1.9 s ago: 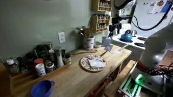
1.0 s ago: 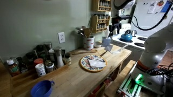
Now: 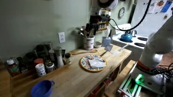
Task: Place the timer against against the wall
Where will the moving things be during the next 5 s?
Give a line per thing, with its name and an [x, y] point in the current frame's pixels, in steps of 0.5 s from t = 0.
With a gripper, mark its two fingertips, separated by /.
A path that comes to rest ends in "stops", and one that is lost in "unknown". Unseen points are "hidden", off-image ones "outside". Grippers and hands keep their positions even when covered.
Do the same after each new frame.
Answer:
gripper: [95, 35]/[89, 36] [91, 36]/[85, 38] [83, 39]/[77, 40] [74, 43]/[68, 44] [73, 45]/[68, 46] [71, 46]/[65, 46] [68, 48]/[63, 49] [67, 49]/[62, 50] [66, 50]/[61, 50] [64, 51]/[61, 52] [63, 52]/[62, 52]

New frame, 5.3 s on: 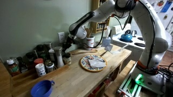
black digital timer: [63, 54] [66, 52] [68, 52] stops
gripper: [64, 51]/[63, 51] [68, 49]/[67, 49] [69, 48]/[68, 49] [69, 48]/[67, 48] [72, 48]/[68, 49] [73, 49]/[69, 51] [76, 48]/[70, 50] [78, 49]/[72, 50] [76, 49]/[71, 51] [73, 48]/[70, 53] [72, 46]/[70, 52]

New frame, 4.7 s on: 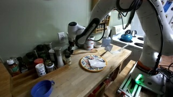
gripper: [73, 46]/[70, 51] [71, 48]/[69, 53] [71, 48]/[69, 53] [70, 49]/[68, 53] [69, 50]/[68, 52] [69, 51]/[68, 52] [71, 49]/[68, 52] [73, 49]/[70, 52] [72, 50]/[69, 54] [71, 49]/[68, 53] [70, 49]/[67, 53]

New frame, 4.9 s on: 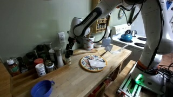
gripper: [71, 49]/[67, 52] [70, 50]/[66, 53] [70, 50]/[67, 53] [72, 49]/[68, 52] [72, 48]/[69, 52] [73, 47]/[70, 52] [73, 47]/[71, 52] [73, 49]/[70, 54] [73, 49]/[71, 53] [73, 50]/[71, 53] [71, 50]/[69, 53]

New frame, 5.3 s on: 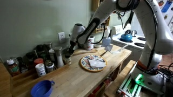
gripper: [71, 50]/[70, 53] [72, 50]/[70, 53] [72, 49]/[69, 51] [73, 48]/[70, 50] [73, 49]/[70, 50] [73, 49]/[70, 51] [73, 49]/[70, 51] [72, 50]/[69, 51] stops

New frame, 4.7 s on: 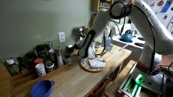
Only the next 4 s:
gripper: [72, 49]/[68, 50] [72, 50]/[69, 51] [73, 49]/[68, 51] [73, 49]/[68, 51] [73, 49]/[69, 51] [75, 47]/[71, 50] [84, 44]/[79, 47] [89, 47]/[84, 50] [89, 48]/[83, 52]

